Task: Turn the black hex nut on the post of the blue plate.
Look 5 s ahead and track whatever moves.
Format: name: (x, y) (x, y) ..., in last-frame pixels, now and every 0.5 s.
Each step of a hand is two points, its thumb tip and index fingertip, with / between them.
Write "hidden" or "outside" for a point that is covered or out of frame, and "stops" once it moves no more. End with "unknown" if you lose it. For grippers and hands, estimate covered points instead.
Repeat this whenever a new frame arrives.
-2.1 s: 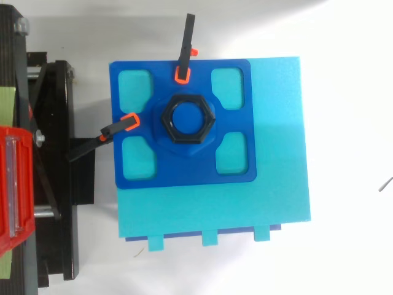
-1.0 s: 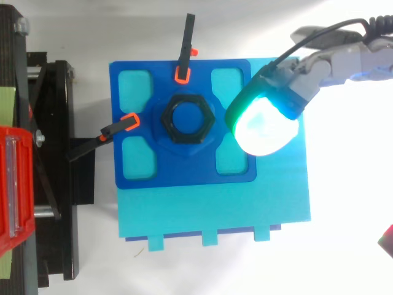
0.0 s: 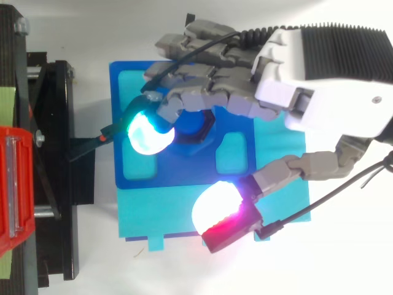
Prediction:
five-fingered robot hand: (201, 231)/(139, 146) (180, 233)/(127, 155) (171, 233)/(124, 160) (176, 224)/(130, 154) (181, 209)/(136, 144) (188, 189)/(142, 128) (200, 150)/(152, 93) (205, 116)/(158, 59) (190, 138)/(143, 74) (167, 202)/(125, 131) (165, 226)/(124, 152)

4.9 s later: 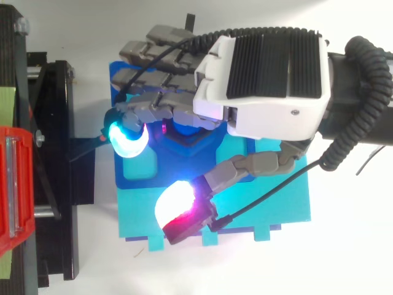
five-fingered robot hand: (163, 226)/(121, 150) (175, 230)/(136, 159) (184, 231)/(146, 163) (186, 219)/(145, 153) (188, 207)/(144, 144) (192, 194)/(142, 133) (198, 169)/(147, 109) (205, 140)/(152, 82) (184, 173)/(125, 106) (182, 214)/(125, 147) (187, 219)/(133, 153)

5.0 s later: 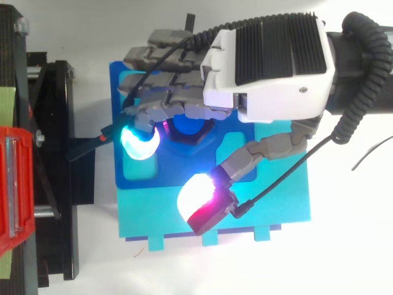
five-fingered robot hand: (187, 219)/(133, 153) (190, 203)/(139, 141) (198, 181)/(145, 122) (211, 149)/(155, 95) (213, 135)/(153, 81) (197, 164)/(133, 103) (184, 205)/(124, 140) (186, 215)/(133, 152) (193, 205)/(142, 146) (201, 181)/(146, 126) (208, 153)/(151, 100)

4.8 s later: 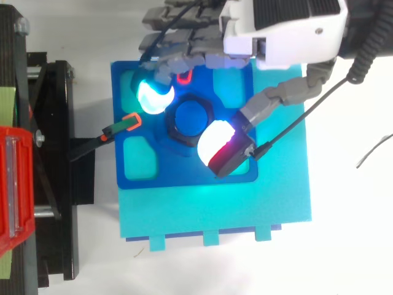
five-fingered robot hand: (206, 162)/(149, 108) (210, 140)/(155, 89) (195, 159)/(134, 101) (183, 211)/(125, 145) (188, 215)/(133, 151) (197, 190)/(140, 133) (205, 166)/(148, 114) (210, 149)/(155, 95) (195, 162)/(142, 103) (180, 200)/(132, 133) (183, 218)/(138, 151)

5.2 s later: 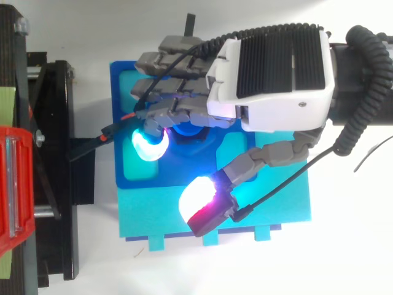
five-fingered robot hand: (187, 220)/(144, 154) (188, 213)/(146, 149) (195, 189)/(149, 129) (202, 166)/(153, 109) (205, 152)/(154, 96) (191, 176)/(138, 114) (185, 204)/(134, 137) (187, 208)/(137, 142) (192, 195)/(140, 134) (198, 183)/(144, 126) (204, 166)/(150, 111)

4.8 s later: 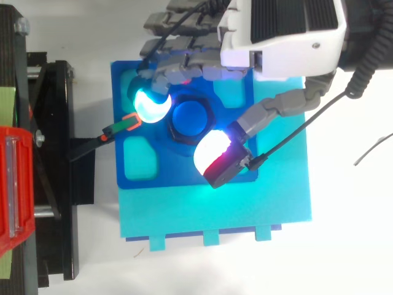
five-fingered robot hand: (202, 172)/(146, 117) (207, 156)/(155, 102) (213, 143)/(161, 91) (214, 138)/(159, 84) (202, 155)/(140, 94) (201, 203)/(133, 135) (212, 210)/(140, 144) (214, 195)/(142, 145) (216, 180)/(141, 141) (214, 173)/(142, 136) (215, 167)/(143, 130)

